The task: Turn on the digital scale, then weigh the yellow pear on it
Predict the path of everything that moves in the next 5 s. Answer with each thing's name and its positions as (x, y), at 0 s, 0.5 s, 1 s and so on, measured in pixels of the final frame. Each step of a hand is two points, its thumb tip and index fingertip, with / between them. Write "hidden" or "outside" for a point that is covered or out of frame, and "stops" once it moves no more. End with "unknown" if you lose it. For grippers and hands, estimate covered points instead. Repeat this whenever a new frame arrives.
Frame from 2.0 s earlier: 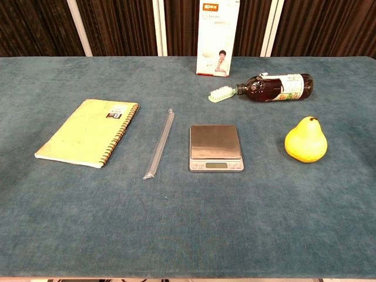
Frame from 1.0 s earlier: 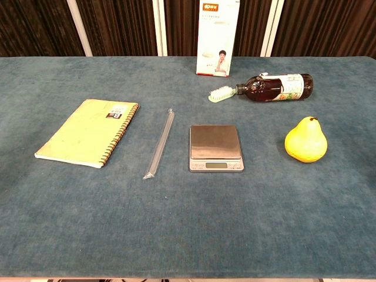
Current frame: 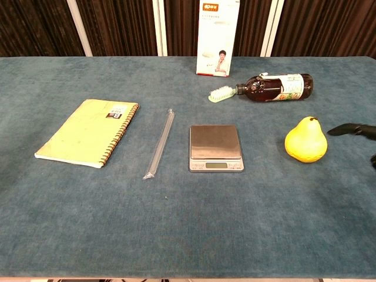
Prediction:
silver and black robot hand: (372, 159)/(328, 133) (321, 181)/(275, 160) (276, 178)/(237, 159) (252, 169)/(215, 150) (230, 172)/(197, 155) (220, 175)/(189, 158) (221, 177)/(191, 161) (222, 179)/(192, 163) (222, 182)/(192, 164) stops

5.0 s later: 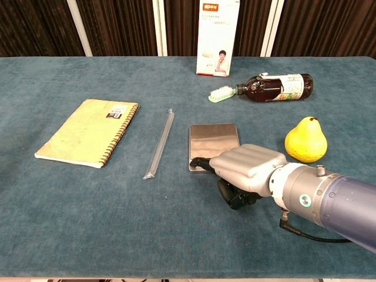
yellow pear: (306, 141) (306, 141) (306, 141) (306, 141) (306, 141) (306, 141) (306, 141) (306, 141) (305, 139) (297, 129) (262, 101)
silver and black robot hand: (221, 183)/(191, 166) (219, 177)/(192, 164) (216, 150)/(185, 124) (241, 88)/(222, 43) (284, 109)/(270, 65) (304, 133)/(292, 92) (299, 139)/(294, 102) (290, 143)/(291, 106) (291, 139)/(289, 105) (286, 122)/(278, 95) (251, 94)/(242, 67)

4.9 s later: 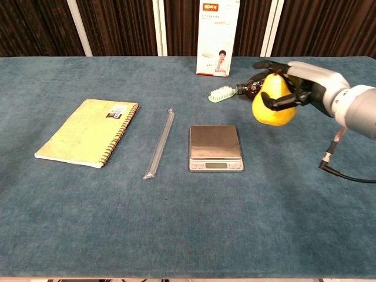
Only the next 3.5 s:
yellow pear: (274, 101) (224, 104) (209, 116) (209, 124) (209, 128) stops
silver and black robot hand: (263, 93)/(254, 66) (210, 97)/(202, 70) (195, 111)/(188, 83) (191, 119)/(187, 90) (196, 108)/(200, 71) (249, 42)/(265, 12) outside outside

